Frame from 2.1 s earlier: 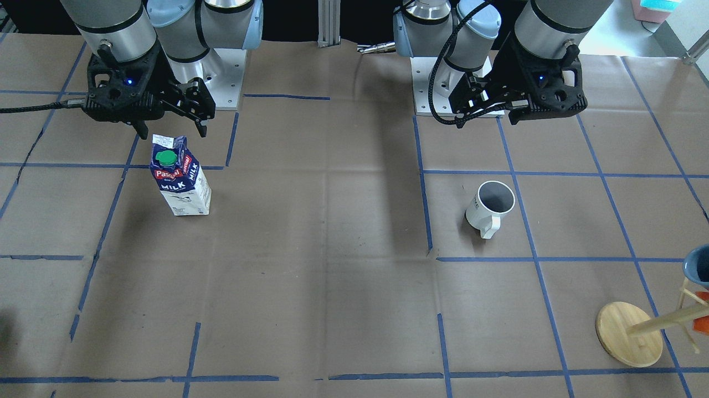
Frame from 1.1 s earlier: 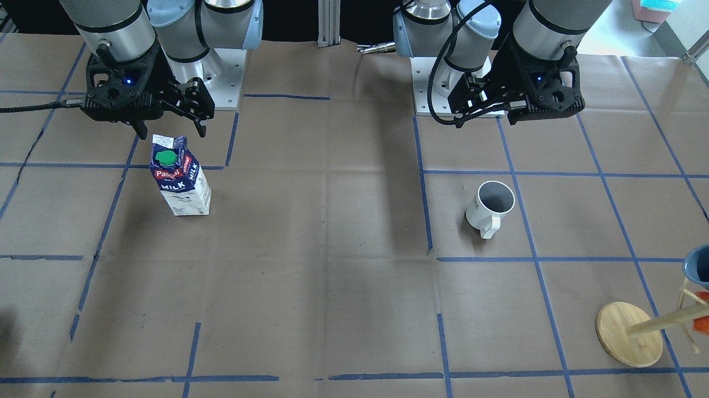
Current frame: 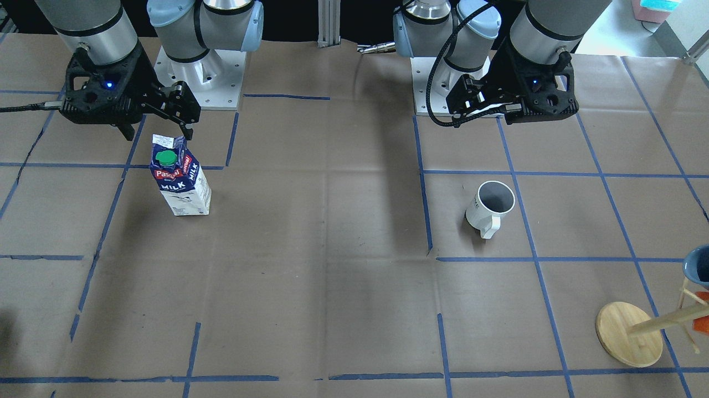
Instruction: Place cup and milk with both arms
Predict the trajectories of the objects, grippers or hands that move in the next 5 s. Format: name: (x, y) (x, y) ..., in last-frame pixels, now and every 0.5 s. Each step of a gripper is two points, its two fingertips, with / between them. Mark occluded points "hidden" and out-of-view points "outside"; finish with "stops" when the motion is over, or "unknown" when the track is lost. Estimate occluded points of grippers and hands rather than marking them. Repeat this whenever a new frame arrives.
white mug: (491, 209) (491, 209) (491, 209) (491, 209) (491, 209) (490, 212) (476, 225) (445, 247) (402, 271) (359, 296) (350, 303)
robot's left gripper: (505, 121)/(458, 124) (531, 150)/(484, 148) (547, 174)/(505, 172) (530, 187)/(492, 185) (523, 197)/(489, 195) (509, 202)/(500, 201) (502, 217)/(501, 217) (441, 252)/(440, 252) (392, 276)/(390, 276) (380, 288)/(378, 288) (367, 299)/(365, 299)
robot's right gripper: (186, 135)/(132, 135) (185, 131)/(129, 129) (189, 130)/(133, 127) (193, 129)/(138, 127) (195, 129)/(139, 127) (194, 129)/(139, 127) (195, 129)/(140, 128) (197, 129)/(144, 128) (201, 128)/(148, 127) (197, 128)/(143, 127) (197, 129)/(143, 127)

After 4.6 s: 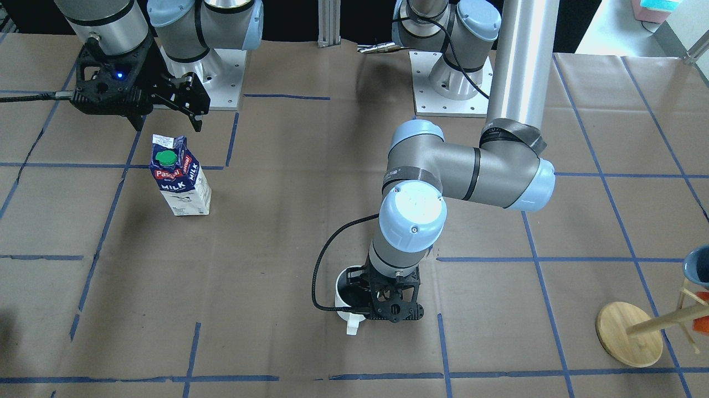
milk carton with green cap: (181, 178) (181, 178) (181, 178) (181, 178) (181, 178) (181, 178) (181, 178) (181, 178) (181, 178) (171, 180) (162, 182)
robot's left gripper: (378, 290)/(377, 290) (367, 299)/(364, 299) (382, 291)/(350, 289) (408, 257)/(360, 251) (481, 129)/(427, 124) (499, 77)/(449, 73) (496, 78)/(450, 75) (510, 107)/(461, 103) (517, 106)/(466, 100) (522, 101)/(470, 95) (526, 93)/(473, 87)
robot's right gripper: (197, 128)/(143, 127) (197, 129)/(143, 127) (196, 130)/(142, 129) (182, 131)/(129, 132) (162, 140)/(112, 141) (168, 147)/(119, 147) (177, 153)/(131, 152) (187, 162)/(142, 161) (190, 165)/(149, 166) (184, 170)/(161, 170) (170, 170)/(147, 170)

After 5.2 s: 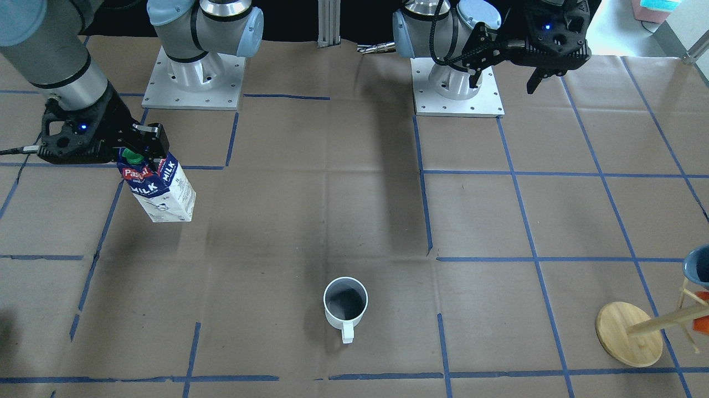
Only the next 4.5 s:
milk carton with green cap: (157, 184) (183, 219) (208, 254) (233, 284) (258, 295) (282, 307) (288, 310) stops
robot's right gripper: (157, 169)/(132, 169) (183, 202)/(156, 203) (213, 251)/(184, 252) (256, 295)/(227, 295) (293, 314)/(267, 314) (308, 308)/(282, 307) (310, 299)/(255, 298) (252, 248)/(194, 251) (214, 168)/(156, 171) (201, 123)/(147, 122)

